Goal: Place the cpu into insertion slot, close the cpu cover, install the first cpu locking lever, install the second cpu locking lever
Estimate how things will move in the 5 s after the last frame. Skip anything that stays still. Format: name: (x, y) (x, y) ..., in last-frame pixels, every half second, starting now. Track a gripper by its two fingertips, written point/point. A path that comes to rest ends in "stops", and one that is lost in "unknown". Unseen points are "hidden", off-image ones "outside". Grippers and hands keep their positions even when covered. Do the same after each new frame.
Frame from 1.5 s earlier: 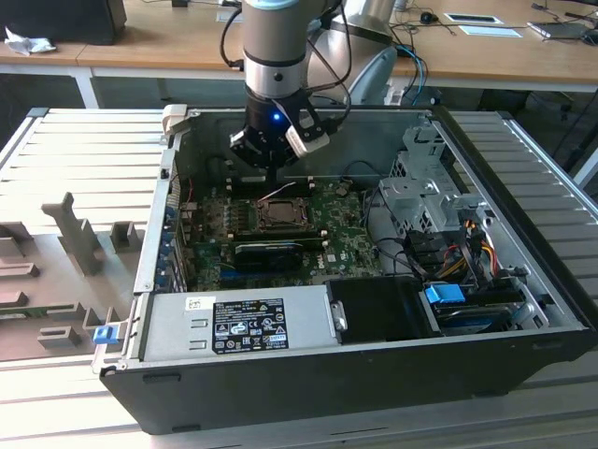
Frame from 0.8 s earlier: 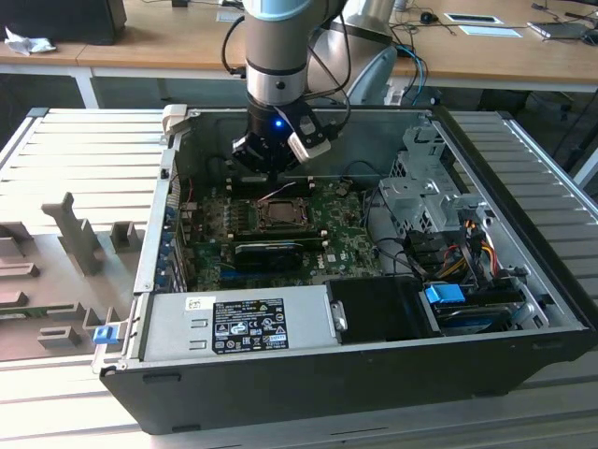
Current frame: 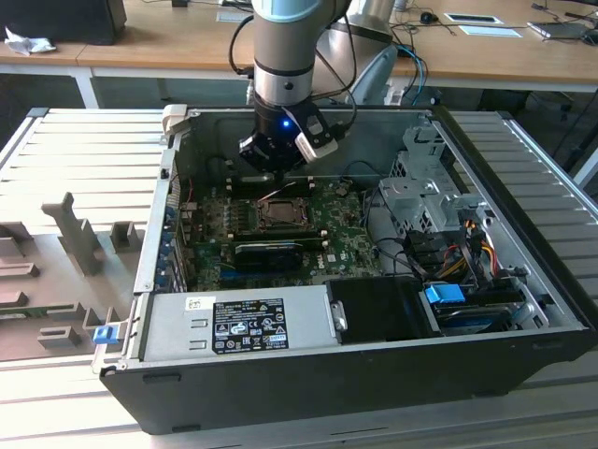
gripper: (278, 193)/(277, 193) (282, 193)/(281, 193) (284, 195)/(284, 195) (286, 196)/(286, 196) (288, 197)/(287, 197) (289, 199)/(288, 199) (289, 200)/(289, 200) stops

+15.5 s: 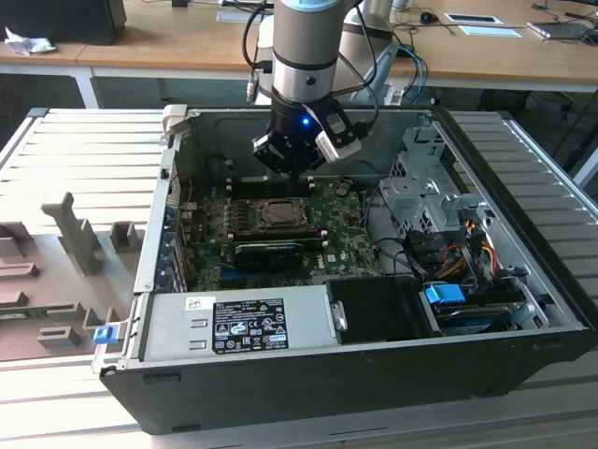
gripper: (293, 193)/(293, 193) (294, 195)/(293, 195) (294, 196)/(294, 196) (294, 196)/(294, 196) (294, 197)/(294, 197) (294, 198)/(294, 198) (295, 199)/(294, 199) (295, 200)/(295, 200) (295, 202)/(295, 202) (296, 205)/(296, 205) (296, 211)/(296, 211)

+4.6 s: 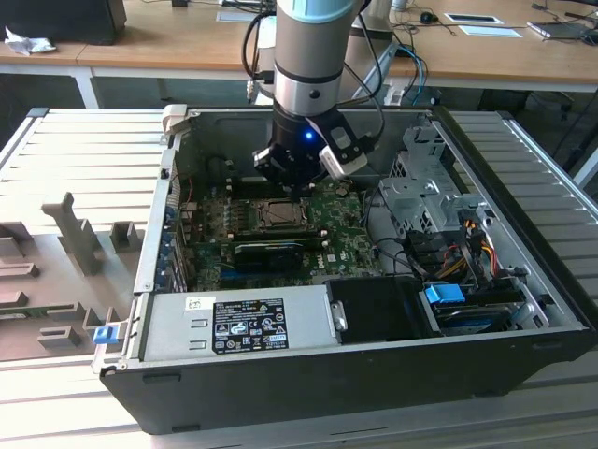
gripper: (296, 206)/(296, 206) (296, 214)/(296, 214) (293, 222)/(292, 222) (281, 226)/(281, 226) (271, 229)/(271, 229) (268, 234)/(267, 234) (265, 239)/(265, 239) (263, 239)/(263, 239) stops

